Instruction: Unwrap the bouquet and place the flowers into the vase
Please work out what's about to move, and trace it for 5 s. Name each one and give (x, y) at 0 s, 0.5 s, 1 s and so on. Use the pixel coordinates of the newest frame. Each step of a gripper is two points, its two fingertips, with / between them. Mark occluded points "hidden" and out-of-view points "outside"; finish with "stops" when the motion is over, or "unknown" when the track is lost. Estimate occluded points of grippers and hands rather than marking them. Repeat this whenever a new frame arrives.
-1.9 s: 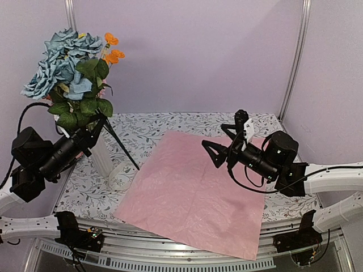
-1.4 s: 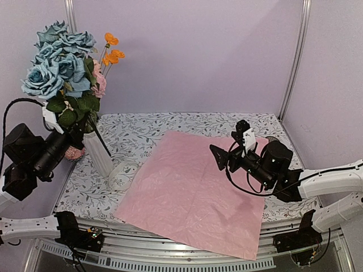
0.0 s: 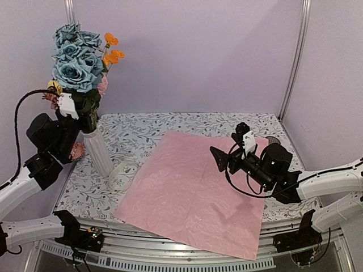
blue rose bunch: (79, 71) (80, 80) (87, 92) (91, 94) stops
yellow, orange and pink flowers: (84, 78) (78, 81) (64, 91) stops
robot's left gripper: (86, 97)/(86, 97) (86, 111)/(86, 111) (90, 125)/(90, 125) (88, 128)/(98, 127) (90, 133)/(104, 131) (94, 144)/(109, 141) (91, 145)/(105, 142) (96, 158)/(111, 151) (109, 170)/(123, 166) (107, 147)/(126, 153) (99, 144)/(116, 149)
robot's right gripper: (211, 148)/(232, 135) (211, 148)/(232, 135) (211, 147)/(232, 134) (211, 147)/(232, 135) (211, 147)/(232, 135) (212, 147)/(232, 134) (212, 147)/(233, 135) (219, 149)/(240, 137) (239, 140)/(262, 133) (257, 136)/(278, 133) (260, 137)/(280, 133)

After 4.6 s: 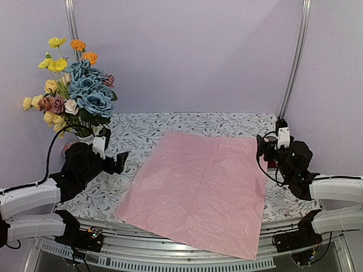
blue rose bunch: (92, 95) (92, 95) (92, 95) (92, 95) (92, 95) (92, 95) (93, 95) (96, 95) (102, 93) (107, 91) (98, 95)
yellow, orange and pink flowers: (64, 92) (64, 92) (64, 92) (64, 92) (64, 92) (64, 92) (66, 91) (71, 88) (77, 84) (83, 80) (76, 84)
robot's left gripper: (108, 145)/(127, 153) (94, 143)/(112, 147) (91, 159)/(106, 152) (76, 153)/(95, 146) (80, 143)/(102, 144) (73, 139)/(94, 138) (77, 135)/(96, 135) (82, 134)/(97, 136) (88, 129)/(103, 131) (88, 128)/(103, 130) (79, 136)/(94, 137)

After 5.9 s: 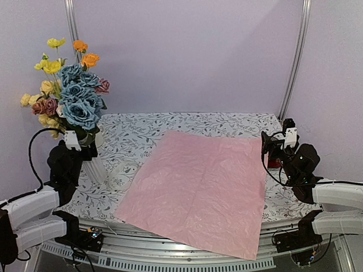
blue rose bunch: (81, 102) (86, 97) (92, 92) (97, 87) (104, 78) (108, 80) (112, 83) (117, 82) stops
white ribbed vase: (92, 161) (96, 155) (99, 150) (103, 144) (114, 132) (118, 132) stops
yellow, orange and pink flowers: (61, 92) (68, 86) (75, 80) (82, 74) (90, 67) (95, 69) (99, 70) (101, 68) (99, 70) stops
robot's left gripper: (72, 136)/(93, 135) (73, 135)/(89, 135) (79, 132)/(95, 132) (90, 116)/(105, 117) (100, 106)/(114, 106) (105, 108)/(119, 108) (107, 109)/(122, 110) (104, 101)/(122, 101) (103, 106)/(123, 107) (99, 115)/(119, 117) (80, 126)/(100, 126)

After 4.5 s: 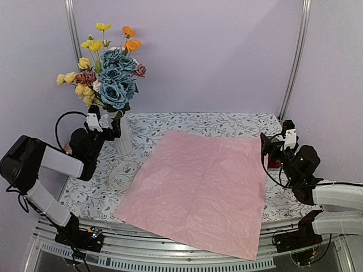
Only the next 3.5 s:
robot's left gripper: (100, 115)/(119, 116) (81, 125)/(102, 126) (74, 145)/(94, 143) (77, 144)/(96, 143) (80, 140)/(99, 140) (85, 142)/(104, 144) (85, 137)/(104, 138) (85, 137)/(104, 139)
robot's right gripper: (261, 134)/(282, 131) (261, 135)/(282, 131) (269, 137)/(289, 133) (273, 140)/(292, 138) stops

